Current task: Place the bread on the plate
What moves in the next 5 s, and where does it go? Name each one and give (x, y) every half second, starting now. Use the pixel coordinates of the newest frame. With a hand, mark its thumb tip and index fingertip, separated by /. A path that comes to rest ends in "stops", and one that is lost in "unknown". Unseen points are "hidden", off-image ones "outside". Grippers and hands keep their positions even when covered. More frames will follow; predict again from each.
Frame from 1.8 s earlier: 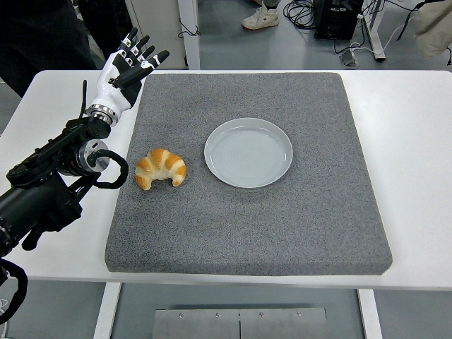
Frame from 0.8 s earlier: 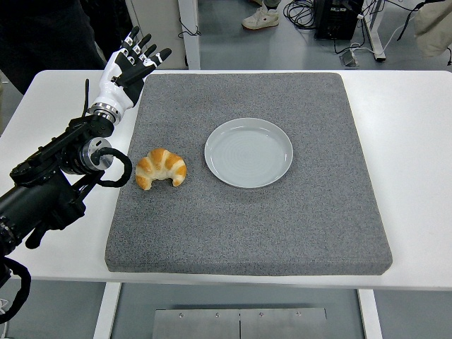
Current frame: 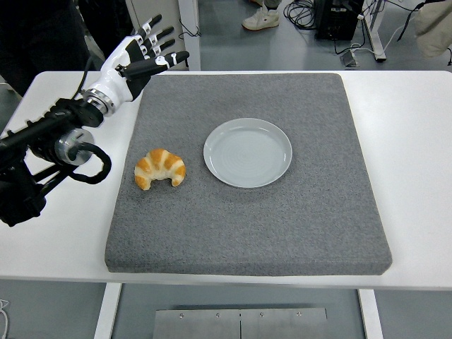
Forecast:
croissant: (160, 168) (160, 168) (160, 168) (160, 168) (160, 168) (161, 166) (163, 157) (153, 124) (145, 80) (206, 62) (257, 97)
black and white robot hand: (188, 54)/(160, 16) (165, 112)/(163, 58) (155, 159)/(170, 99) (161, 182)/(180, 122) (167, 186)/(185, 128) (172, 179)/(186, 140) (174, 166)/(186, 142) (164, 133)/(176, 111) (158, 89)/(169, 66) (219, 73)/(232, 50) (267, 108)/(282, 88)

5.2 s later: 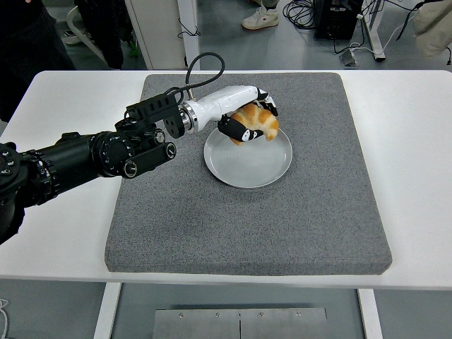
croissant: (254, 123) (253, 141) (245, 145) stops
black and white robot hand: (263, 133)/(277, 114) (262, 151)/(275, 134) (254, 155)/(267, 138) (255, 155)/(267, 138) (255, 157)/(269, 133) (256, 158)/(273, 121) (258, 158)/(274, 109) (262, 136)/(270, 75) (251, 85)/(240, 25) (204, 41)/(174, 0) (176, 39)/(143, 4)

